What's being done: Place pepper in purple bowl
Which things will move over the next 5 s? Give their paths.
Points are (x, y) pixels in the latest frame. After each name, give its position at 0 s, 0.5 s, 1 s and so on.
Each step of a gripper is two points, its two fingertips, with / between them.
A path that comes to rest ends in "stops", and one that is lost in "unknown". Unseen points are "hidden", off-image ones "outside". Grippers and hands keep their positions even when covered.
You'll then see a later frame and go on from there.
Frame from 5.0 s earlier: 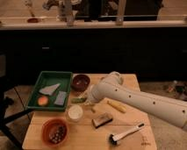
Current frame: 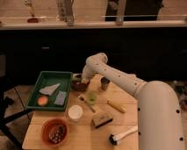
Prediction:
robot's right gripper: (82, 81)/(82, 78) (82, 82)/(82, 78) (83, 82)/(83, 77) (83, 82)/(83, 78) (84, 83)/(84, 77) (83, 80)/(83, 79) (82, 80)/(82, 79) (82, 79)/(82, 78) (81, 82)/(82, 76) (81, 86)/(83, 72) (82, 87)/(83, 72)

